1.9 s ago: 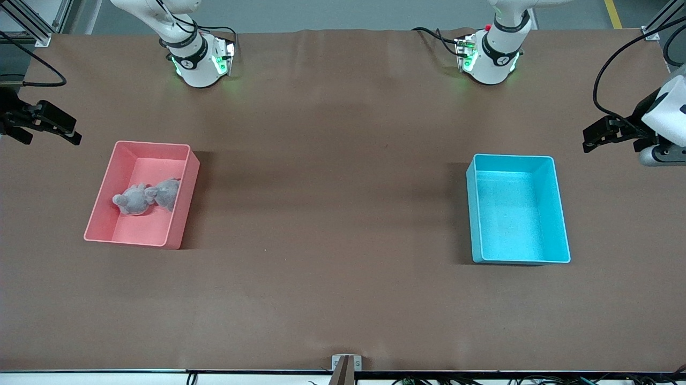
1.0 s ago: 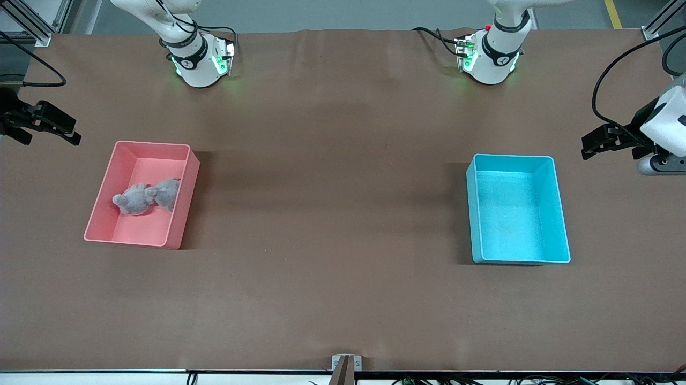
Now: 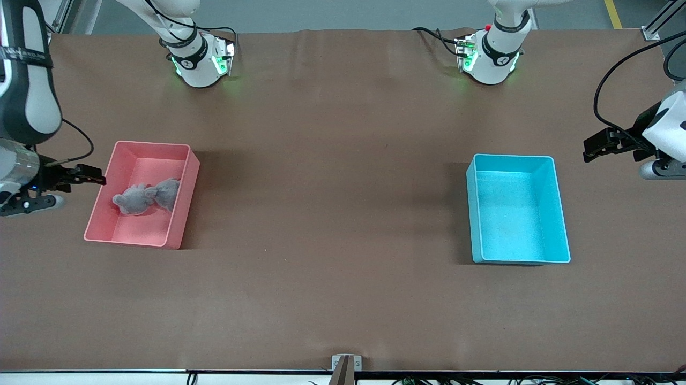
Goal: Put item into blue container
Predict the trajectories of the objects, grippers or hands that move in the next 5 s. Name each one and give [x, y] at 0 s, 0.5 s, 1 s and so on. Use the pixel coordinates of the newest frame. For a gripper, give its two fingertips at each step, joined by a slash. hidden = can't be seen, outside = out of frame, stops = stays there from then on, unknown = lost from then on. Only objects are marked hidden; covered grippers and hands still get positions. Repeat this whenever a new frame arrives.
gray plush toy: [133, 200] [133, 200] [133, 200] [133, 200] [133, 199] [133, 197] [133, 189] [169, 174] [248, 160] [301, 164] [354, 169]
robot's left gripper: [587, 158]/[633, 157] [589, 160]/[635, 159] [601, 157]/[648, 155] [603, 156]/[650, 154] [600, 156]/[647, 154] [600, 156]/[647, 154] [602, 157]/[649, 154] [600, 161]/[646, 158] [579, 187]/[621, 185] [566, 216]/[602, 214] [507, 224]/[541, 218]
robot's right gripper: [72, 189]/[104, 182] [94, 203]/[123, 194] [111, 211]/[137, 198] [120, 208]/[143, 193] [127, 209]/[145, 195] [132, 204]/[139, 198] [125, 195]/[133, 189] [143, 183]/[152, 180] [260, 154]/[270, 154] [345, 162]/[354, 163] [367, 169]/[371, 169]

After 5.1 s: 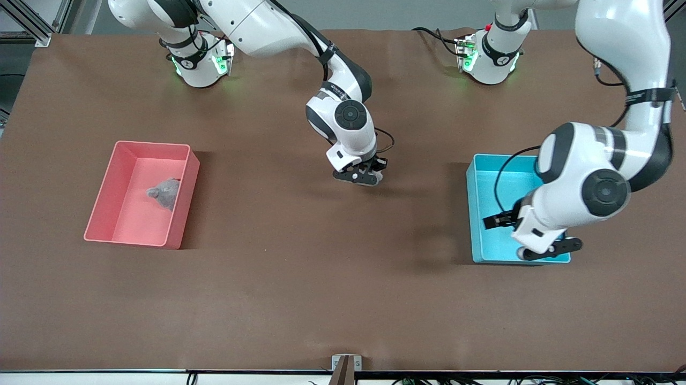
gray plush toy: [368, 170] [368, 170] [369, 170] hidden hidden hidden [404, 209] [444, 231] [494, 230] [536, 231] [513, 242]
gray plush toy: [164, 194] [164, 194] [164, 194] [164, 194] [164, 194] [164, 194] [164, 194] [163, 193] [152, 192] [151, 188] [243, 165]
robot's left gripper: [490, 224]/[523, 216] [438, 222]/[466, 208] [397, 211]/[418, 191] [374, 198]/[386, 173] [364, 184]/[373, 159] [363, 175]/[368, 158] [381, 195]/[384, 187] [433, 230]/[439, 223] [517, 231]/[525, 226] [531, 229]/[542, 223] [531, 239]/[560, 224]
robot's right gripper: [366, 170]/[370, 171] [353, 169]/[375, 173] [284, 151]/[317, 156] [182, 154]/[217, 149] [132, 192]/[161, 179] [134, 207]/[159, 192] [152, 201]/[173, 187] [160, 197]/[173, 187] [162, 195]/[166, 191] [137, 189]/[141, 186] [245, 157]/[250, 156]

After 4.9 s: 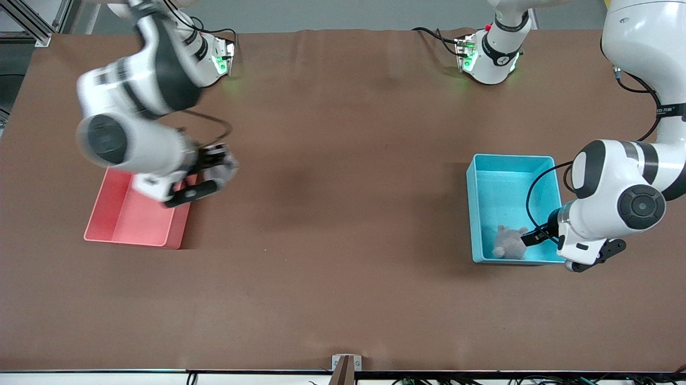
gray plush toy: [510, 243] [522, 240] stops
gray plush toy: [219, 168] [331, 157] [366, 166] [361, 172] [359, 174] [359, 174] [359, 174] [359, 174] [359, 174] [362, 180] [364, 185]
robot's left gripper: [528, 237]/[556, 222] [540, 241]/[569, 226] [539, 239]/[569, 225] [520, 237]/[550, 225] [495, 233]/[523, 219] [439, 219]/[463, 198] [393, 203]/[412, 180] [368, 193]/[382, 170] [353, 182]/[366, 160] [351, 180]/[361, 163] [354, 178]/[358, 172]
robot's right gripper: [215, 163]/[221, 162] [333, 146]/[338, 145] [365, 159]/[370, 159] [359, 168]/[364, 168] [346, 162]/[364, 162] [279, 112]/[315, 114] [174, 91]/[214, 89] [96, 112]/[134, 109] [53, 130]/[96, 129] [6, 139]/[56, 140] [18, 149]/[67, 149]

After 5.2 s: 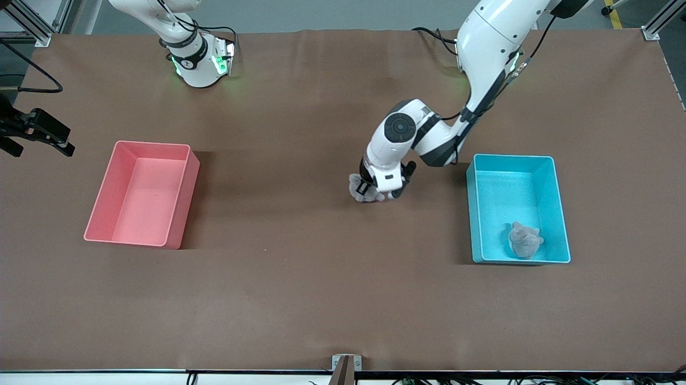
gray plush toy: [366, 187] [427, 193] [488, 200] [524, 198] [533, 196] [526, 199] stops
robot's left gripper: [362, 189]/[366, 183] [404, 211]/[408, 204] [483, 210]/[490, 204] [524, 198]/[532, 193] [534, 198]/[543, 192] [541, 223]/[567, 203] [577, 218]/[613, 203] [614, 181]/[661, 169] [619, 145]/[667, 138] [621, 128]/[666, 122] [616, 119]/[661, 113]

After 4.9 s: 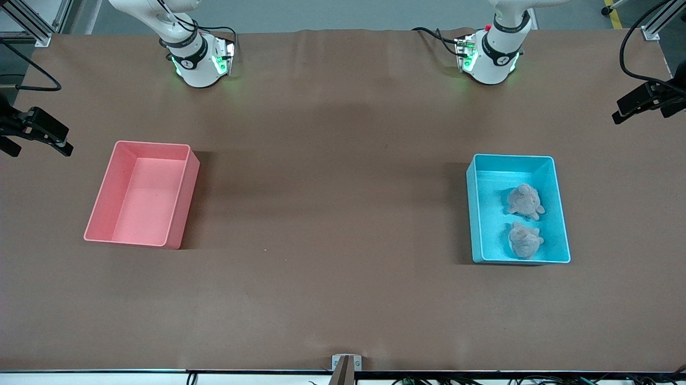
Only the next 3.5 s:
robot's left gripper: [616, 120]/[661, 114] [617, 120]/[662, 114] [618, 121]/[663, 114] [622, 125]/[667, 118] [623, 125]/[668, 119] [621, 122]/[666, 117] [619, 121]/[664, 117] [602, 125]/[647, 123]

